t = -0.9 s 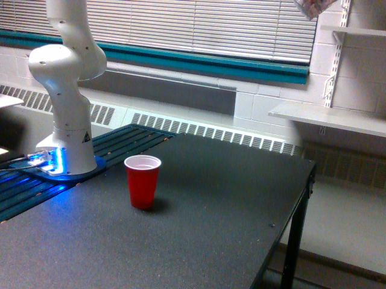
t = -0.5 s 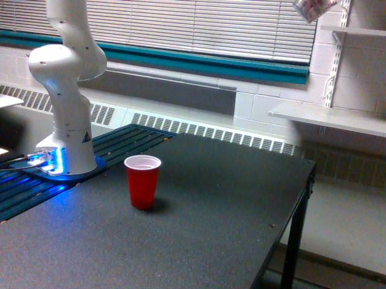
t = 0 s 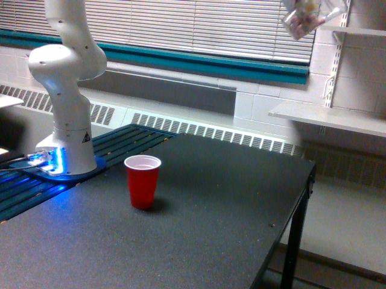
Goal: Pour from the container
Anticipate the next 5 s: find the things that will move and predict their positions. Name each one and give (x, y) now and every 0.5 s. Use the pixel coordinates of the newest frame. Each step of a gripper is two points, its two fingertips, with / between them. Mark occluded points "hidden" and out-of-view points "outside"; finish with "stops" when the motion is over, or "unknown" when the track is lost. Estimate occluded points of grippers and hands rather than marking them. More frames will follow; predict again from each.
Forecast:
clear plastic cup: (314, 13) (289, 33) (259, 53) (228, 73) (200, 90) (171, 107) (154, 114) (146, 113) (137, 107) (127, 105) (124, 109)
pink wrapped candies: (302, 25) (279, 47) (249, 66) (219, 85) (190, 100) (162, 115) (146, 121) (138, 119) (129, 113) (119, 111) (115, 114)
gripper: (313, 9)/(312, 10) (287, 33)/(287, 34) (258, 51)/(259, 52) (228, 78)/(229, 78) (195, 101)/(195, 101) (163, 118)/(164, 118) (155, 116)/(156, 117) (146, 116)/(147, 116) (137, 110)/(138, 110) (126, 105)/(128, 106) (121, 109)/(123, 109)

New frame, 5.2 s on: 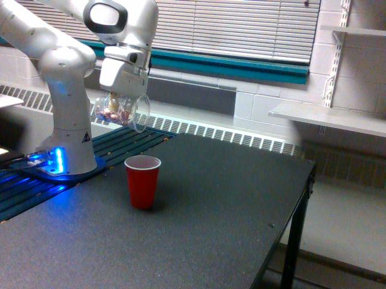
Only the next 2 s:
pink wrapped candies: (114, 115) (115, 117) (115, 118) (129, 129) (174, 168)

